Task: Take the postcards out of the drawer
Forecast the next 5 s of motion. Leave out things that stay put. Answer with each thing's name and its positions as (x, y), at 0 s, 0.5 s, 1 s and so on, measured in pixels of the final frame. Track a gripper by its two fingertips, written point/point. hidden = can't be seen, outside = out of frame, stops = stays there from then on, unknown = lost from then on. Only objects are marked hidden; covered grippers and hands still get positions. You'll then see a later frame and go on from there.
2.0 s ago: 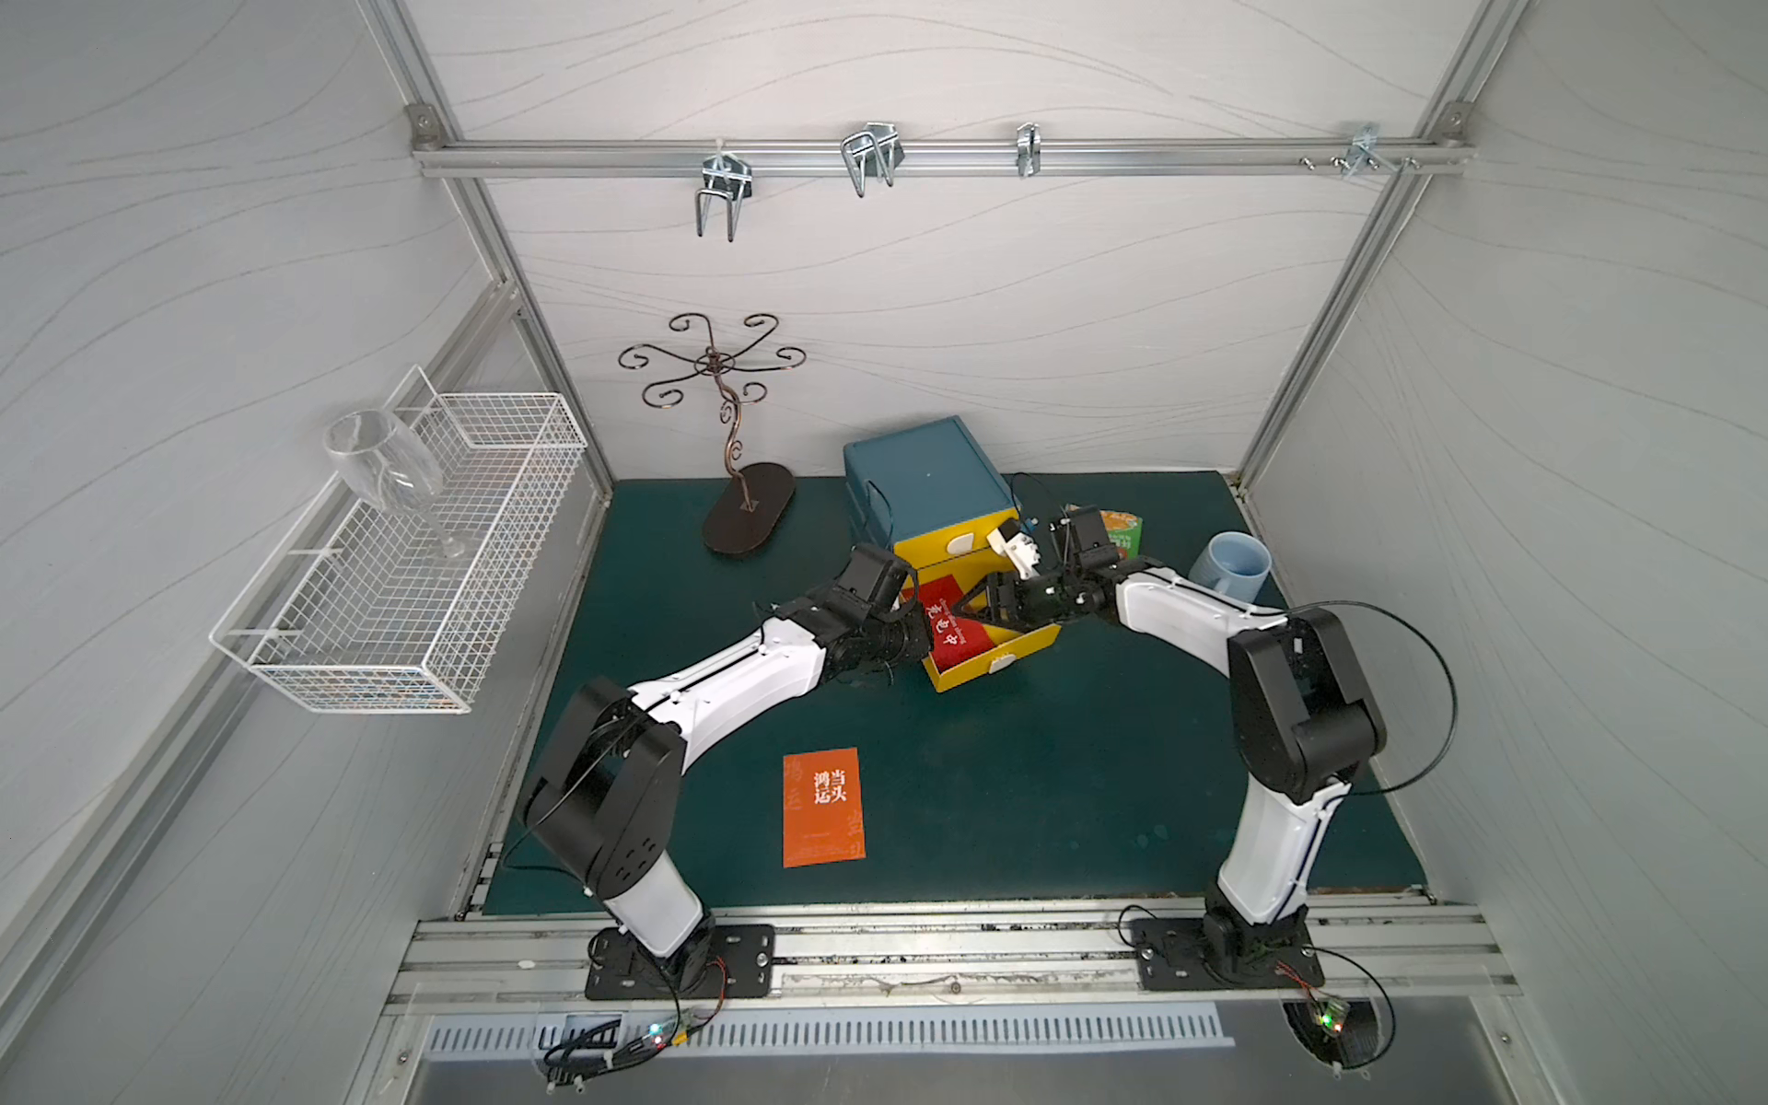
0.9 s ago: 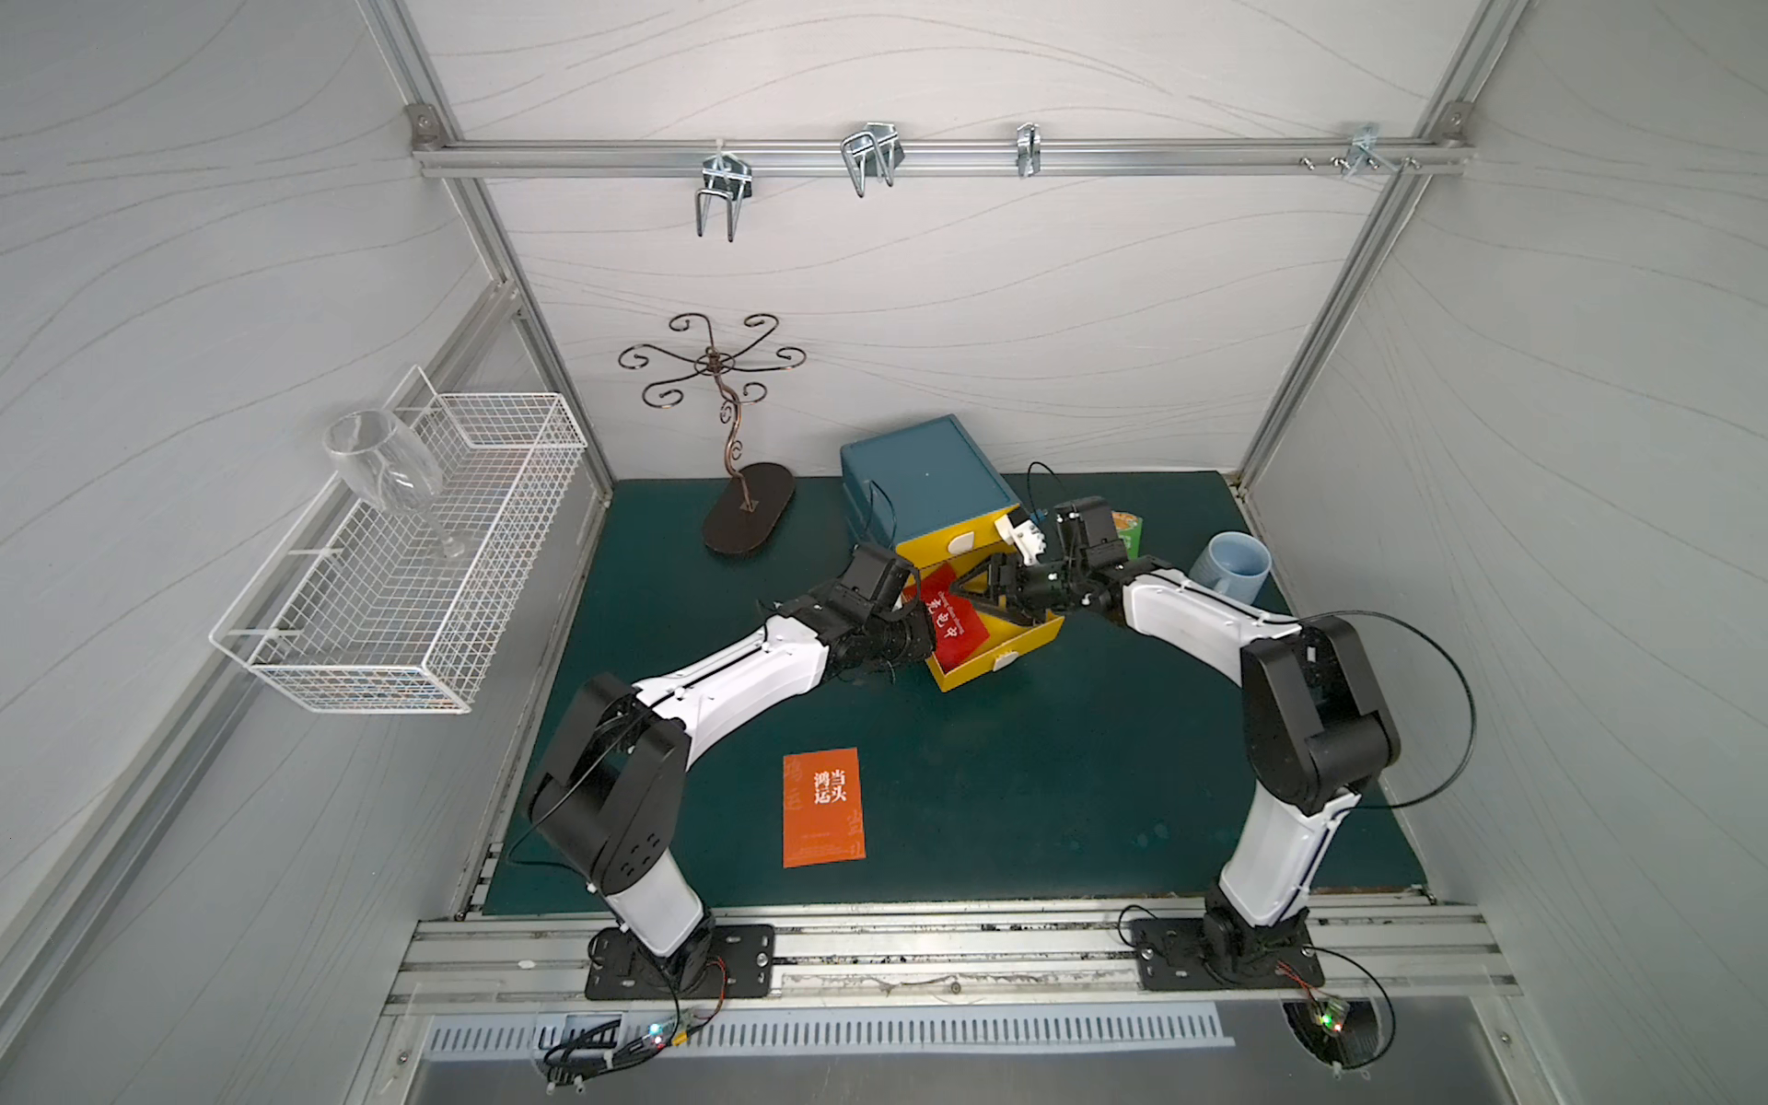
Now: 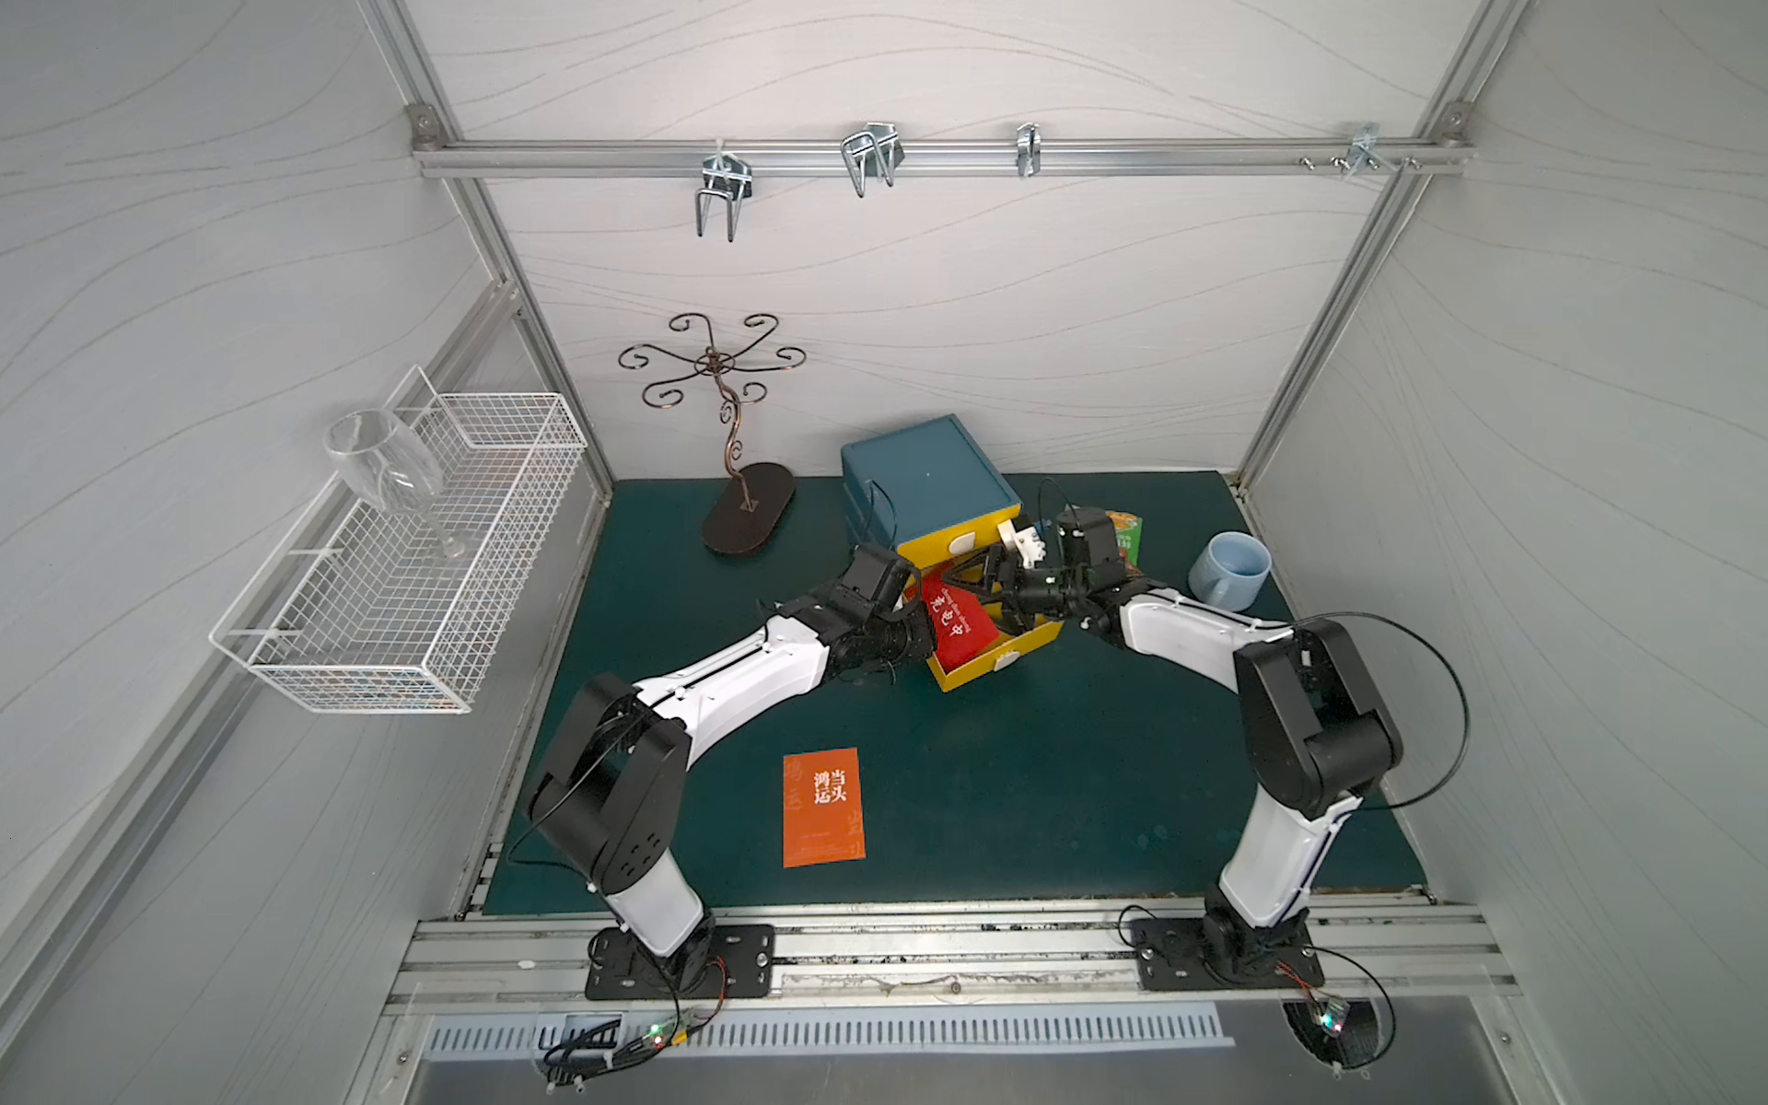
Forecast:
red postcard with white lettering: (956, 619) (950, 615) (947, 611) (956, 611) (1000, 611) (1000, 607) (995, 613) (1005, 614) (1003, 627) (974, 752) (931, 789)
left gripper: (934, 652)/(928, 624) (940, 654)/(934, 626) (950, 655)/(942, 627) (950, 633)/(942, 611) (964, 619)/(964, 605) (986, 613)/(982, 601) (990, 615)/(986, 604) (998, 614)/(995, 604) (1001, 623)/(1001, 615) (892, 667)/(898, 641) (819, 701)/(821, 673)
right gripper: (947, 572)/(964, 586) (953, 584)/(966, 596) (959, 591)/(970, 599) (970, 583)/(978, 591) (1022, 586)/(1028, 594) (1022, 584)/(1028, 592) (1020, 580)/(1029, 599) (1016, 587)/(1022, 605) (1008, 617)/(1010, 626) (977, 744)/(980, 754) (928, 783)/(937, 797)

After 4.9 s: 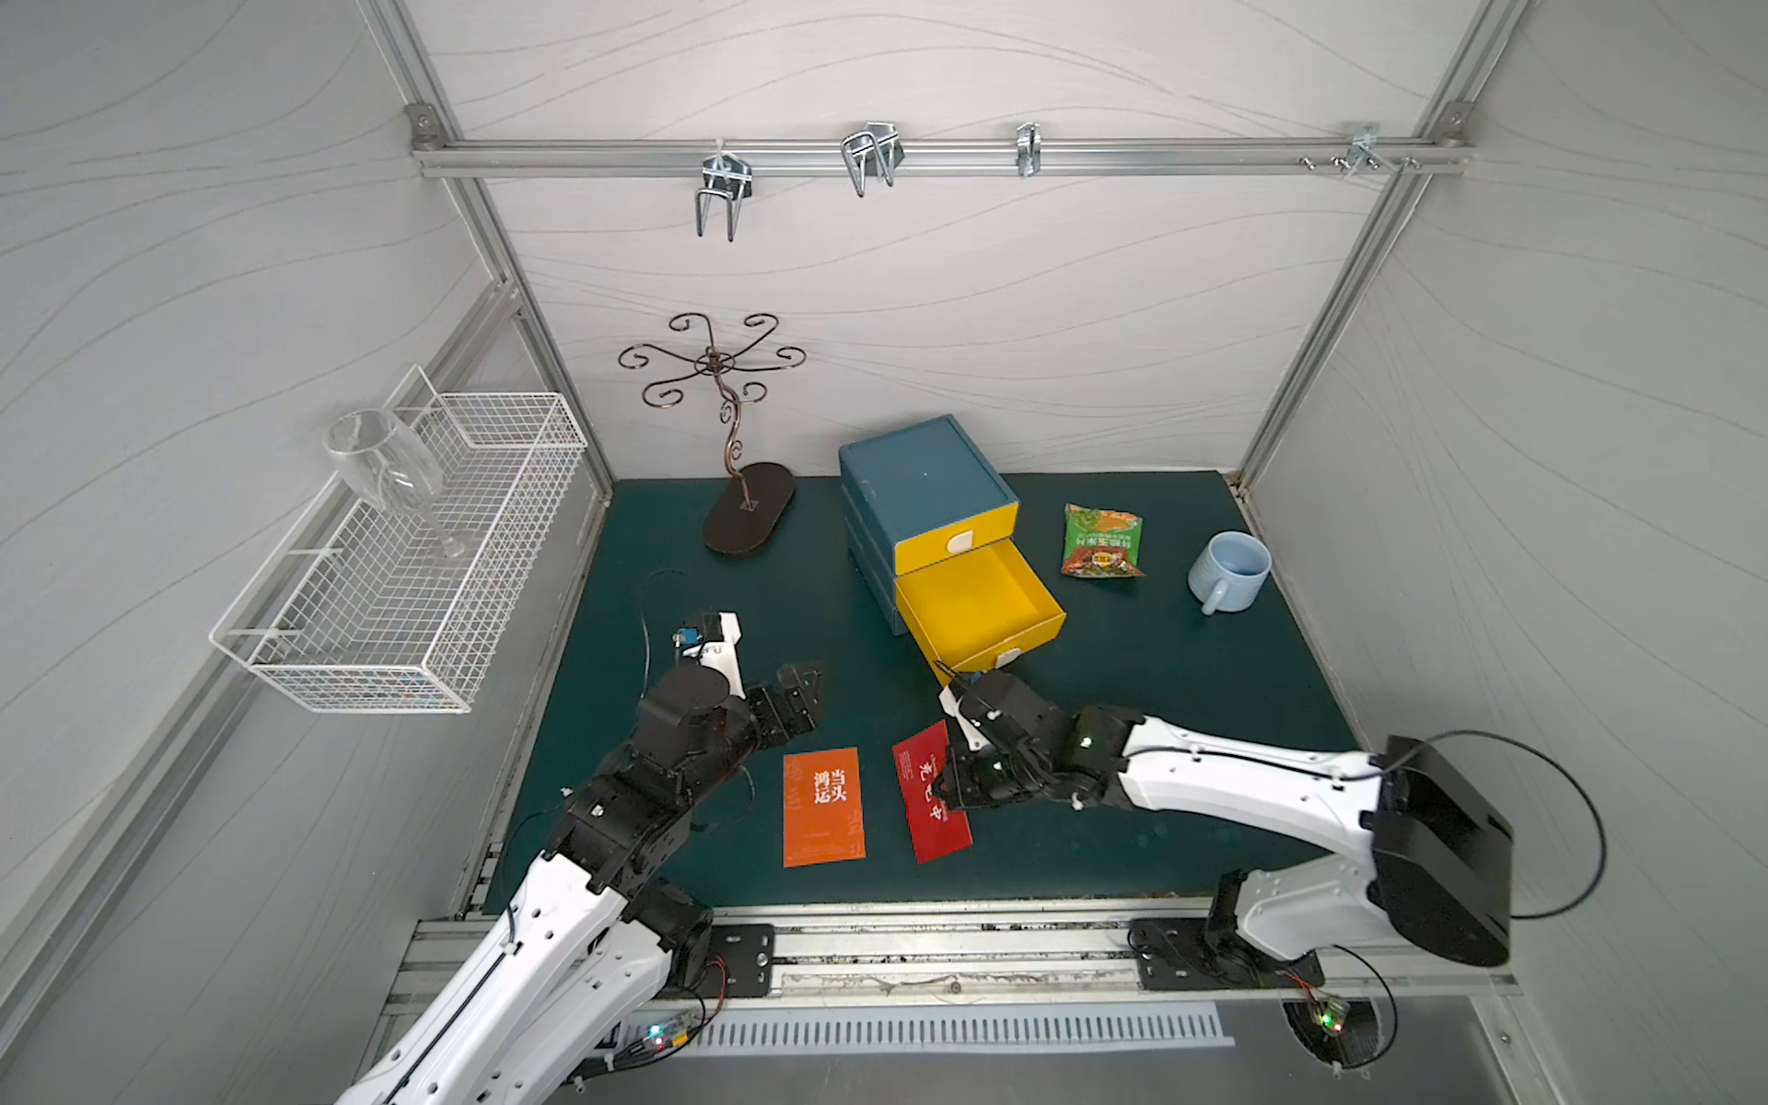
yellow drawer: (978, 613) (978, 613) (978, 613) (986, 608) (986, 608) (986, 608) (986, 608) (985, 606) (974, 586) (952, 557) (937, 542)
left gripper: (821, 699)/(823, 671) (809, 715)/(809, 685) (812, 718)/(812, 691) (815, 721)/(812, 693) (817, 719)/(815, 691) (830, 709)/(825, 676) (901, 578)/(900, 542) (942, 514)/(945, 481) (945, 523)/(950, 492) (942, 531)/(951, 498) (942, 543)/(954, 510)
right gripper: (931, 785)/(939, 798) (909, 774)/(920, 790) (906, 779)/(917, 793) (920, 782)/(932, 796) (922, 787)/(946, 796) (930, 732)/(945, 760) (1041, 666)/(1062, 692) (1029, 636)/(1051, 658) (1014, 606)/(1028, 622) (982, 578)/(996, 595) (960, 563)/(974, 580)

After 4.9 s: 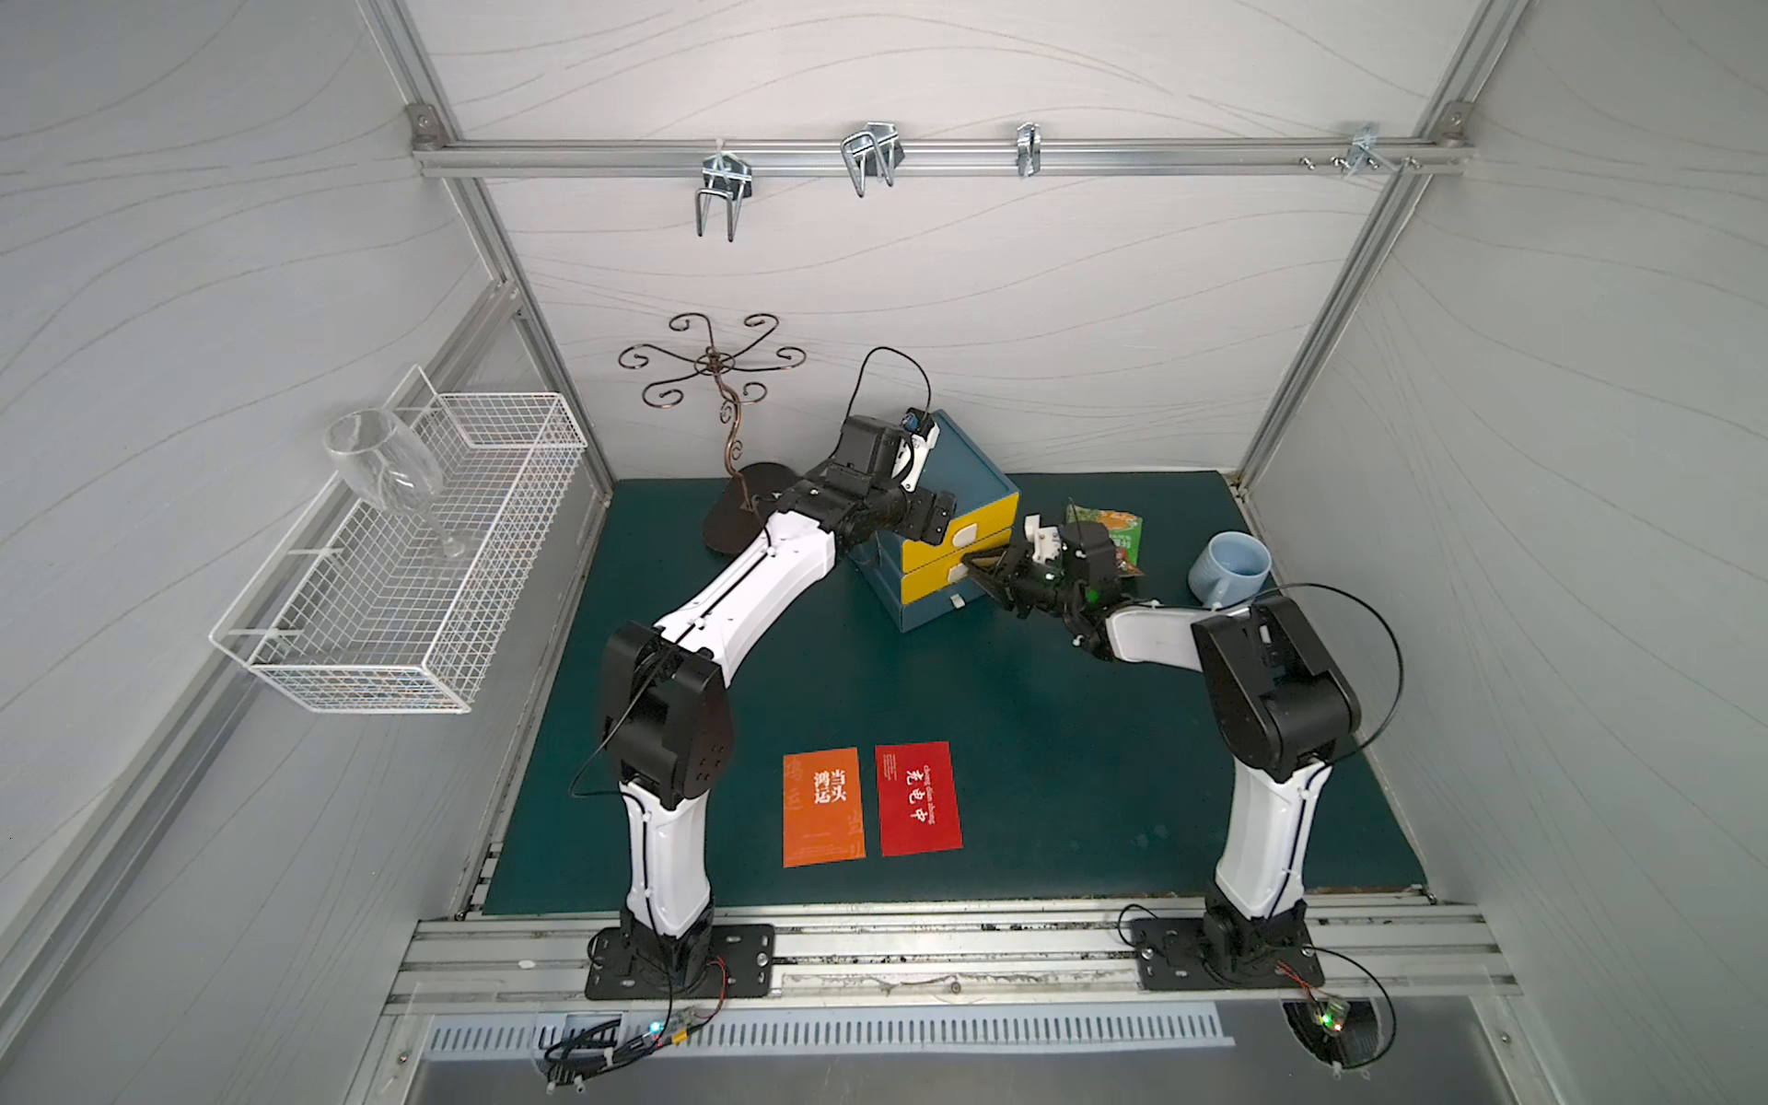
teal drawer: (934, 569) (925, 571) (920, 572) (920, 572) (920, 572) (931, 593) (945, 619) (956, 638) stops
left gripper: (942, 541)/(953, 508) (942, 547)/(955, 513) (942, 549)/(956, 515) (942, 547)/(956, 514) (942, 547)/(956, 514) (942, 547)/(956, 514) (942, 547)/(956, 514) (942, 547)/(956, 514) (940, 547)/(954, 514) (933, 523)/(944, 485) (969, 592)/(964, 555)
right gripper: (964, 561)/(978, 577) (950, 569)/(964, 588) (950, 587)/(961, 607) (952, 604)/(961, 625) (937, 605)/(943, 617) (948, 629)/(953, 639) (961, 657)/(967, 666) (978, 685)/(984, 693) (985, 683)/(988, 698) (1002, 662)/(1009, 703) (1043, 607)/(1056, 634)

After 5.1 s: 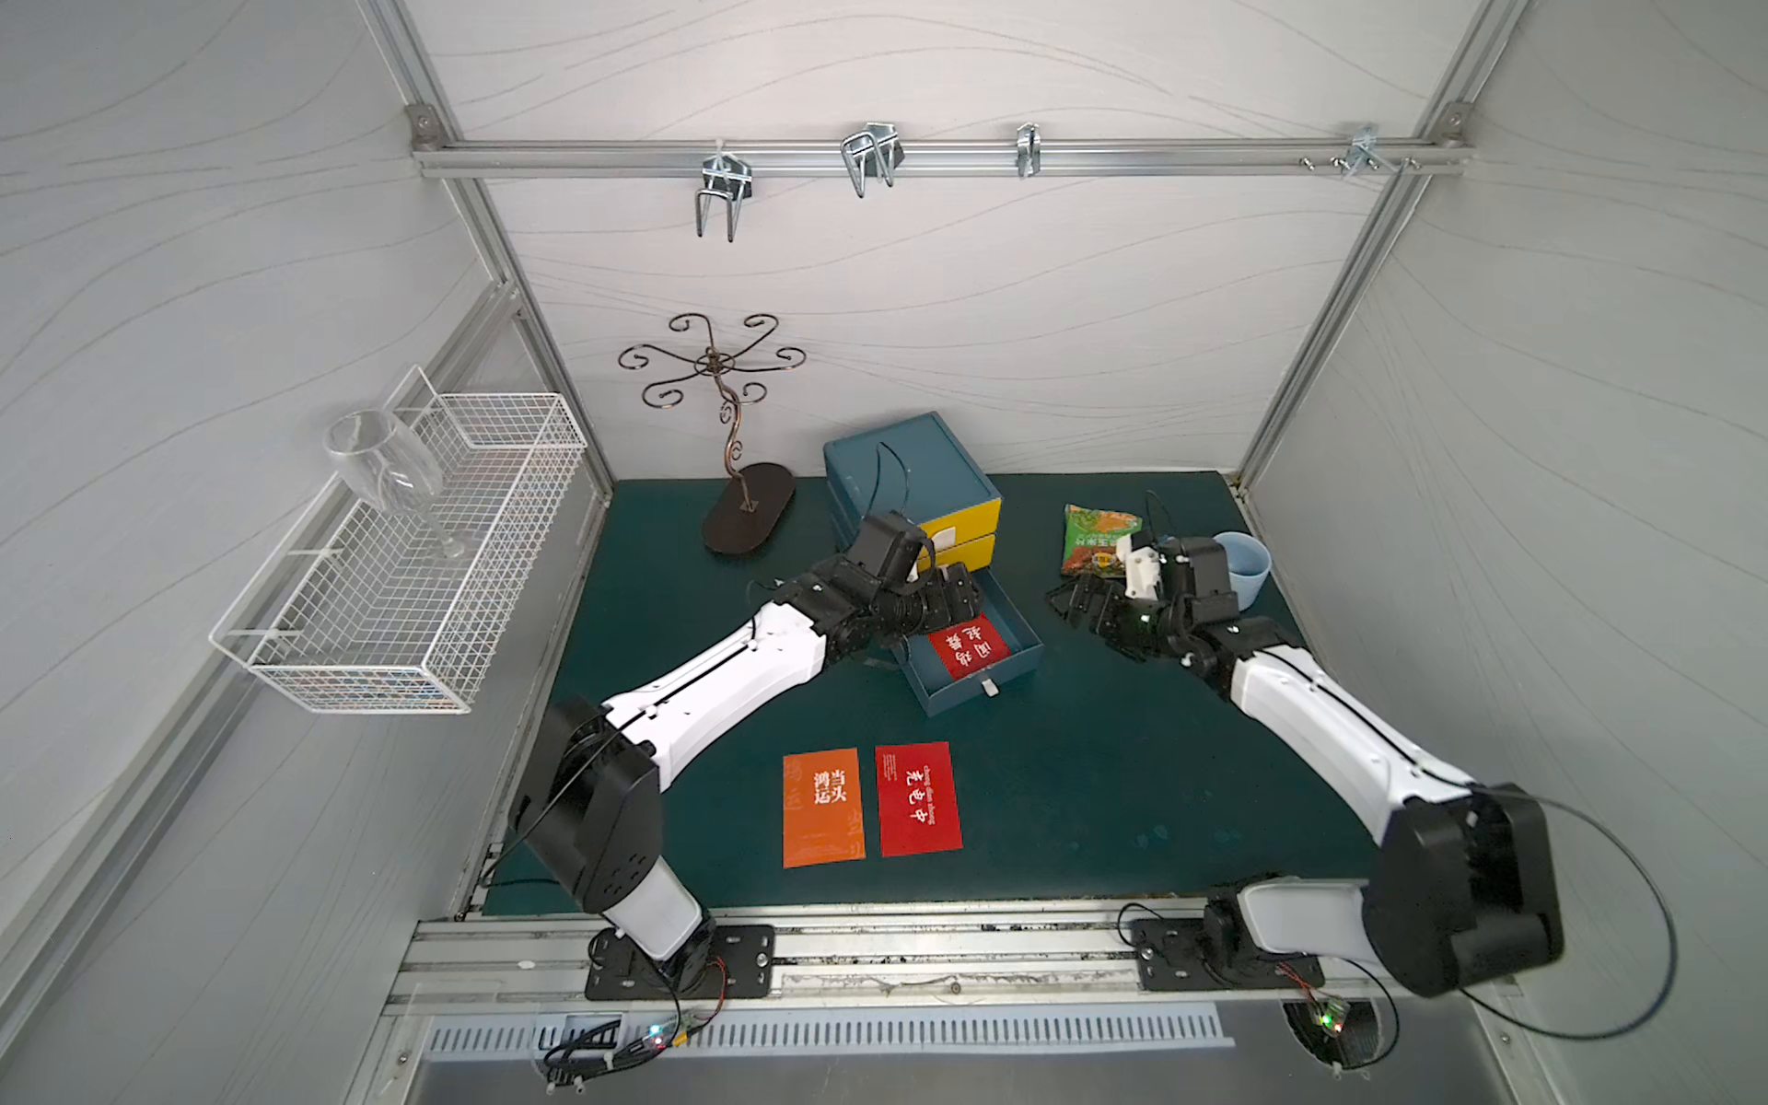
left gripper: (978, 611)/(970, 575) (974, 630)/(977, 599) (970, 649)/(984, 624) stops
right gripper: (1052, 594)/(1066, 616) (1029, 597)/(1043, 619) (1005, 599)/(1019, 622) stops

